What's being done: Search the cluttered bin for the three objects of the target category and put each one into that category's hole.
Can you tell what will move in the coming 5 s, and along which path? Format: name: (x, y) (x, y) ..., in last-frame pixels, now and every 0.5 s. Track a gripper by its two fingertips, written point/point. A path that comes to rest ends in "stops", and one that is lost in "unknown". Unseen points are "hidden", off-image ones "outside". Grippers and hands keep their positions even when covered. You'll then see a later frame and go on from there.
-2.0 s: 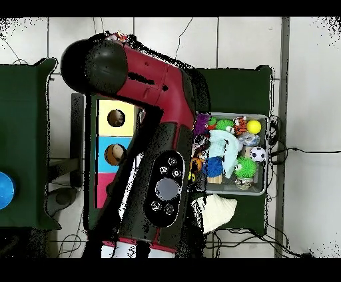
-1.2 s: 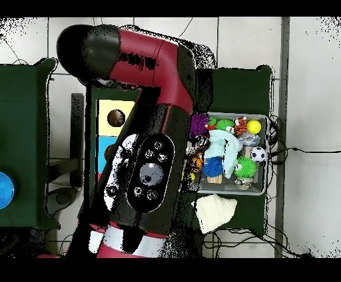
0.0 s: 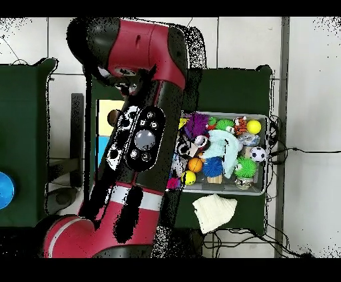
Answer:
crushed red drink can: (128, 88) (112, 83) (129, 72) (139, 70) (128, 71) (122, 76) (140, 82) (143, 89) (127, 96) (121, 98) (123, 97)
gripper: (141, 89)/(141, 89) (124, 82)/(124, 82) (137, 69)/(138, 70) (148, 67)/(148, 67) (138, 68)/(138, 69) (132, 75)/(132, 75) (150, 77)/(150, 77) (153, 83)/(153, 84) (139, 91)/(139, 91) (135, 90)/(135, 90) (139, 88)/(139, 88)

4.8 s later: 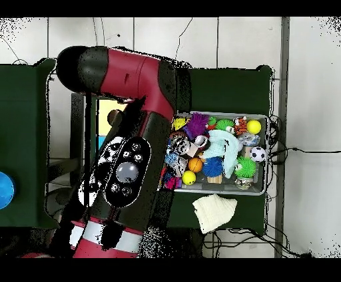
crushed red drink can: (125, 97) (121, 97) (117, 97) (108, 101) (109, 103) (118, 106) (123, 111) (120, 113) (114, 114) stops
gripper: (138, 89)/(138, 89) (138, 87)/(138, 87) (132, 88)/(132, 89) (122, 91)/(122, 91) (122, 92)/(122, 92) (130, 99)/(130, 99) (135, 107)/(135, 107) (133, 107)/(133, 107) (126, 109)/(126, 109) (124, 109)/(124, 109) (126, 106)/(126, 106)

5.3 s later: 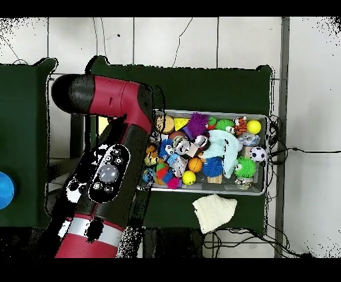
gripper: (127, 106)/(128, 106) (128, 108)/(128, 108) (121, 113)/(121, 114) (114, 114)/(114, 114) (114, 114)/(114, 115) (115, 115)/(115, 116) (120, 123)/(120, 123) (121, 124)/(121, 124) stops

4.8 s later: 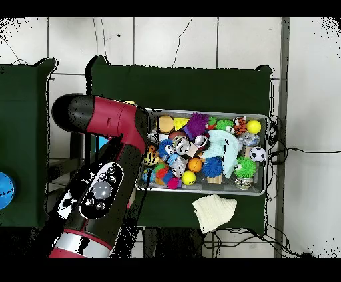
gripper: (123, 126)/(123, 126) (122, 125)/(122, 125) (122, 125)/(122, 125) (118, 120)/(118, 120) (116, 117)/(116, 117) (119, 119)/(120, 119) (123, 120)/(123, 120) (123, 119)/(123, 119) (123, 118)/(123, 119) (121, 116)/(121, 116) (119, 116)/(119, 116)

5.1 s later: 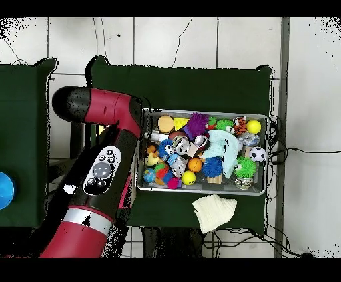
gripper: (119, 116)/(119, 116) (119, 115)/(121, 124) (119, 115)/(121, 124) (119, 115)/(121, 124) (120, 116)/(120, 116) (119, 110)/(119, 110) (129, 95)/(129, 95) (174, 75)/(174, 75) (214, 64)/(214, 64) (213, 59)/(213, 59) (205, 59)/(205, 59)

